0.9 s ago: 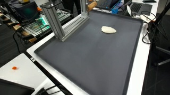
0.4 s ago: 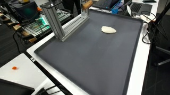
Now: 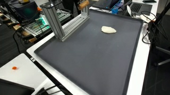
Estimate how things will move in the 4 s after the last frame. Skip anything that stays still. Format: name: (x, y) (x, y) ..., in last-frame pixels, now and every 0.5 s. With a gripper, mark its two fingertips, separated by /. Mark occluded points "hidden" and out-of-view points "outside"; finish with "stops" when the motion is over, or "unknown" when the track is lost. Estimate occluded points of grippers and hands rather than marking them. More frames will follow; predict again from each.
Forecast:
wooden roller: (83, 5) (81, 6) (80, 7) stops
robot gripper: (79, 1)/(83, 0) (78, 2)/(81, 0) (77, 2)/(80, 1) (76, 3)/(79, 1) (76, 3)/(79, 1) (76, 3)/(79, 1) (76, 3)/(79, 1) outside outside

